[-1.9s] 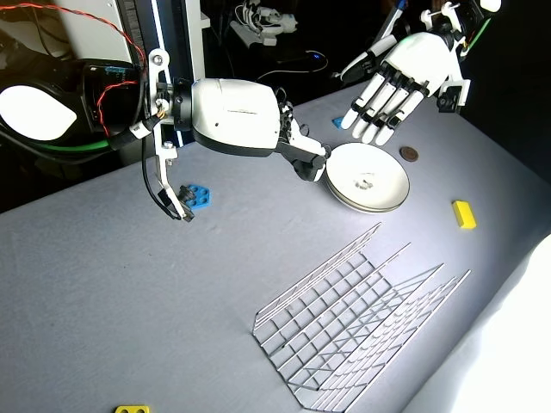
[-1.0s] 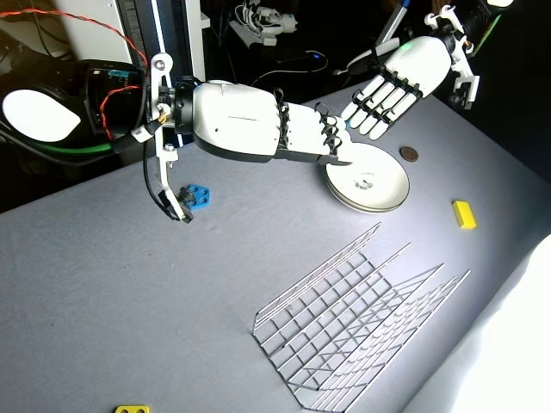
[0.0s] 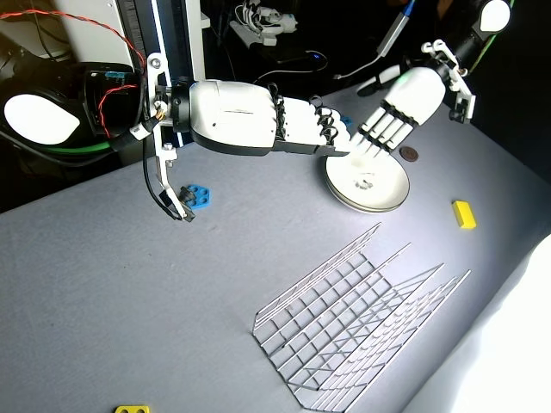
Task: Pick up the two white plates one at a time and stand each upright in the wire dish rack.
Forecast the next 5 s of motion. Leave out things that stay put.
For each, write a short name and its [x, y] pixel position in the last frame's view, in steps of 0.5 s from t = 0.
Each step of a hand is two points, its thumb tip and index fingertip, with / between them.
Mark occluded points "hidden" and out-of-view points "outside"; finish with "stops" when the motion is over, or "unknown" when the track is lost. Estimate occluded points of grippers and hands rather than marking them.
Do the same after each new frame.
white plate: [368, 176] [368, 176] [368, 176] [368, 176] [366, 178] [357, 183] stops
left robot hand: [257, 127]/[339, 118] [257, 127]/[339, 119] [257, 128]/[338, 119] [263, 131]/[340, 123] [269, 138]/[351, 137] [275, 142]/[366, 134] [275, 177]/[366, 146] [289, 187]/[368, 156] [303, 196]/[371, 166] [314, 201]/[368, 172] [322, 203]/[362, 175]
right robot hand: [358, 93]/[349, 148] [363, 101]/[360, 155] [366, 107]/[364, 161] [366, 108]/[363, 163] [362, 111]/[362, 164] [347, 115]/[343, 171] [341, 121]/[339, 175] stops

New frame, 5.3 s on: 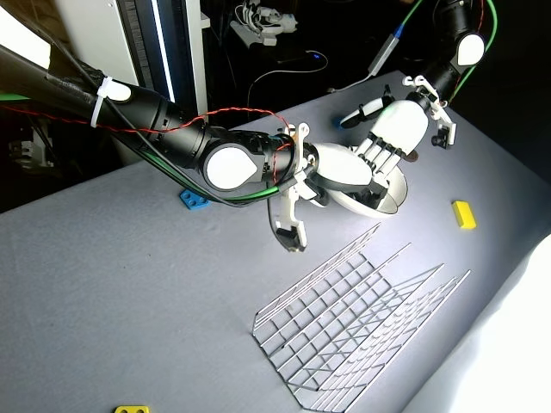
white plate: [357, 183] [353, 177] [351, 172] [358, 162] [372, 148] [387, 135] [399, 155] [418, 157] [403, 182] [402, 213] [397, 238]
left robot hand: [326, 205]/[358, 176] [321, 195]/[353, 169] [324, 184]/[356, 163] [339, 170]/[367, 153] [354, 153]/[384, 141] [370, 136]/[402, 129] [381, 148]/[414, 139] [399, 146]/[434, 136] [386, 169]/[421, 161] [387, 194]/[423, 191] [386, 212]/[424, 215]
right robot hand: [341, 125]/[342, 175] [347, 122]/[355, 170] [361, 110]/[377, 162] [369, 96]/[386, 154] [374, 94]/[390, 153] [379, 92]/[393, 151] [381, 91]/[395, 151] [381, 91]/[395, 151] [376, 95]/[390, 155] [370, 106]/[382, 165] [367, 114]/[379, 171]

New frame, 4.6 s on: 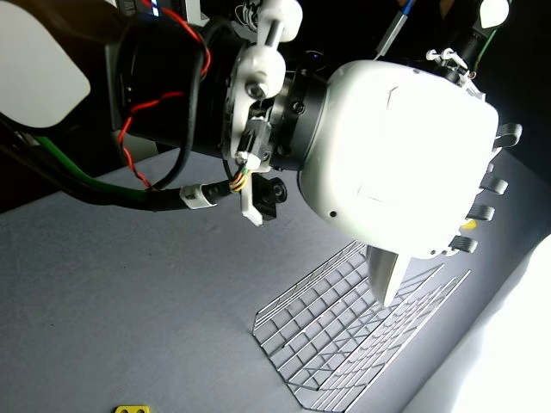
white plate: [402, 219] [396, 243] [393, 250] [395, 261] [398, 273] [397, 282] [394, 291] [390, 300] [384, 312] [374, 323] [368, 324]
left robot hand: [387, 199]/[424, 197] [386, 215]/[424, 219] [386, 218]/[422, 229] [388, 223]/[424, 239] [391, 228]/[427, 249] [391, 237]/[425, 260] [389, 248]/[420, 271] [386, 259]/[415, 282] [383, 271]/[408, 295] [377, 281]/[398, 306] [372, 283]/[390, 308]

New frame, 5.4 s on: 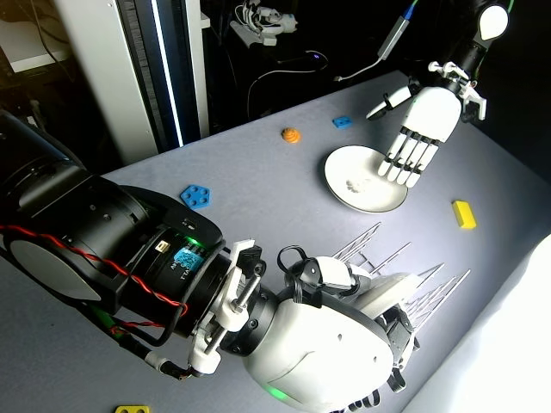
white plate: [366, 179] [366, 178] [368, 178] [373, 177] hidden hidden [380, 178] stops
left robot hand: [368, 284]/[386, 311] [382, 277]/[412, 325] [396, 267]/[440, 337] [415, 240]/[474, 342] [385, 216]/[473, 255] [344, 192]/[460, 167] [318, 190]/[420, 153] [318, 190]/[399, 159] [331, 193]/[403, 168] [343, 196]/[409, 172] [350, 192]/[400, 173]

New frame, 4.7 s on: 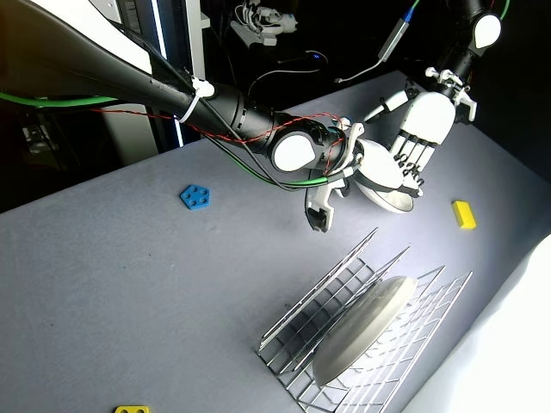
white plate: [380, 178] [381, 176] [378, 177] [363, 172] [371, 160] [380, 162] [387, 168] [388, 184] [389, 200] [378, 230] [375, 241]
left robot hand: [346, 196]/[410, 172] [352, 189]/[393, 174] [351, 185]/[386, 170] [342, 179]/[375, 166] [352, 161]/[390, 155] [361, 156]/[400, 154] [368, 157]/[405, 157] [368, 169]/[405, 171] [371, 182]/[409, 187] [366, 208]/[401, 216] [364, 218]/[398, 226]
right robot hand: [364, 120]/[380, 176] [365, 120]/[381, 176] [366, 121]/[384, 176] [380, 119]/[400, 178] [392, 114]/[407, 175] [390, 112]/[406, 173] [386, 112]/[403, 171] [382, 112]/[400, 169] stops

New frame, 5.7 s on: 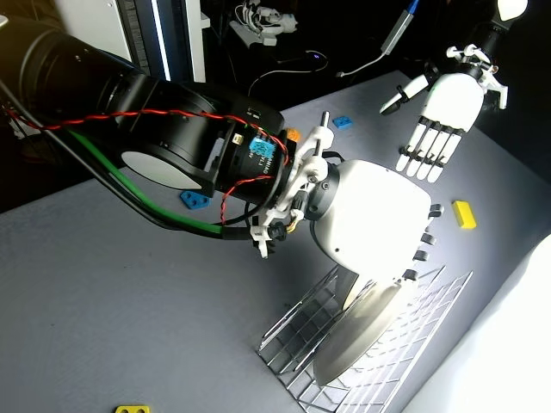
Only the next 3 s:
left robot hand: [362, 232]/[393, 242] [362, 235]/[394, 245] [358, 234]/[409, 242] [353, 231]/[426, 236] [349, 228]/[444, 231] [340, 222]/[452, 216] [334, 219]/[456, 206]
right robot hand: [381, 112]/[399, 169] [381, 112]/[399, 169] [381, 112]/[399, 169] [381, 112]/[399, 169] [381, 112]/[399, 169] [372, 106]/[387, 162] [368, 103]/[380, 158]

